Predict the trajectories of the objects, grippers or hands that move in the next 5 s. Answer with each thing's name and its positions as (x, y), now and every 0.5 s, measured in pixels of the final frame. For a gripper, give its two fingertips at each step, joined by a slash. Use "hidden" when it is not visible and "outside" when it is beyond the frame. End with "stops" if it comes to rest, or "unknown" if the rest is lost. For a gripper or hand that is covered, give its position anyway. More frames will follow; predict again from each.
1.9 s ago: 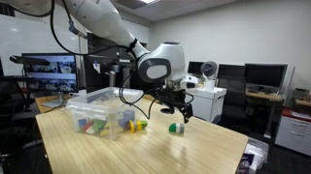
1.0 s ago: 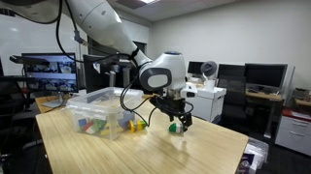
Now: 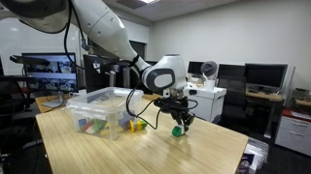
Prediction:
green, white and gray block stack: (179, 130) (161, 112) (144, 94) (124, 94) (109, 112) (103, 123) (102, 123) (99, 122) (96, 122) stops
clear plastic bin with blocks: (105, 112) (105, 112) (105, 112) (105, 112) (105, 112) (105, 112) (104, 112) (102, 111) (99, 111) stops
gripper: (186, 130)/(181, 128) (186, 103)/(181, 102) (156, 87)/(150, 86) (129, 87)/(122, 86) (128, 86)/(114, 84) (151, 84)/(135, 83) (153, 108)/(146, 107) (129, 109)/(129, 109) (132, 108)/(132, 108) (145, 116)/(137, 116) (147, 118)/(131, 116)

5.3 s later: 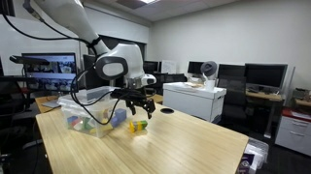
yellow and green block stack: (138, 126) (138, 126) (138, 126) (138, 126) (140, 128) (149, 101) (134, 82) (120, 83) (110, 89) (107, 101) (107, 116)
gripper: (149, 118)/(135, 115) (156, 120)/(142, 115) (153, 123)/(140, 118) (149, 127)/(138, 123) (145, 129)/(139, 127) (159, 102)/(153, 102) (141, 75)/(135, 75) (125, 85)/(119, 84) (114, 89)/(107, 88) (114, 88)/(100, 86) (130, 83)/(112, 84)

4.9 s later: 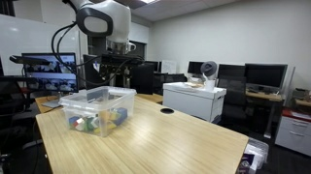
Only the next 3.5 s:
gripper: (124, 84)/(106, 84) (143, 80)/(126, 86) (164, 83)/(147, 93) (167, 74)/(150, 83) (146, 80)/(133, 83) (144, 75)/(135, 71) stops

